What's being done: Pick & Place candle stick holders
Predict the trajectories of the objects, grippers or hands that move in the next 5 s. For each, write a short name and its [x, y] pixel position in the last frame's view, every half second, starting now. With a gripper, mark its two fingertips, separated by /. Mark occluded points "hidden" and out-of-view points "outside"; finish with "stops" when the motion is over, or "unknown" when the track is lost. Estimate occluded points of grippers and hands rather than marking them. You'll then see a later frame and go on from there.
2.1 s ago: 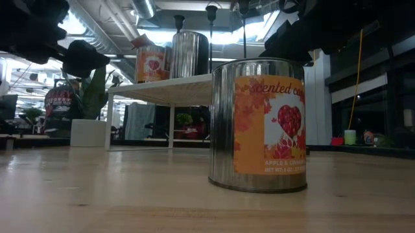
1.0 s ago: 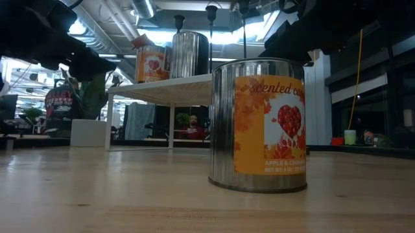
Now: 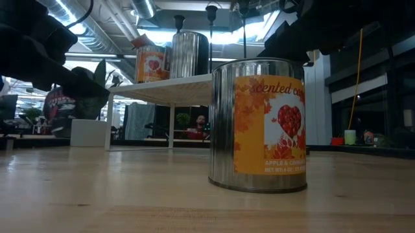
metal candle tin with orange label: [258, 126] [258, 126] [258, 126] [258, 126] [258, 126] [255, 125] [238, 125] [234, 125] [230, 124] stops
robot's right gripper: [259, 23]/[250, 35] [264, 18]/[253, 32] [273, 18]/[260, 33] [281, 36]/[268, 50] [297, 27]/[257, 57] [301, 15]/[250, 48] [268, 28]/[221, 57] [268, 35]/[218, 64] [263, 27]/[212, 58] [240, 41]/[193, 66] [223, 62]/[181, 82]

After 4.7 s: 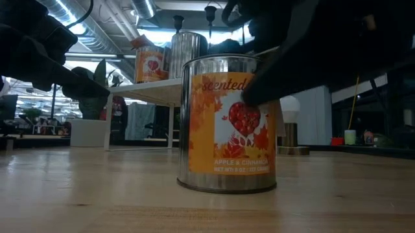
metal candle tin with orange label: [227, 124] [228, 124] [231, 120] [236, 63] [247, 12] [241, 0] [223, 8] [230, 31] [230, 39] [230, 46] [231, 49]
robot's right gripper: [232, 50]/[188, 73] [224, 60]/[183, 80] [227, 56]/[183, 76] [232, 7]/[188, 37] outside outside outside outside/[215, 20] [216, 14]/[218, 33] [216, 17]/[217, 35] [216, 17]/[215, 37]

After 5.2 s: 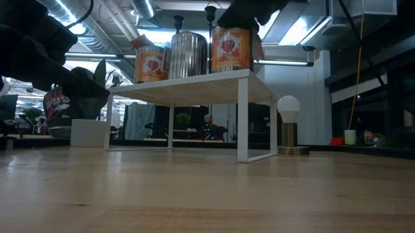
robot's right gripper: [214, 8]/[213, 30] outside outside outside/[298, 15] outside/[325, 22] [377, 21]/[322, 33] [366, 42]/[319, 47] [351, 42]/[314, 42] [345, 62]/[316, 58] [344, 72]/[318, 64] [344, 72]/[318, 64]

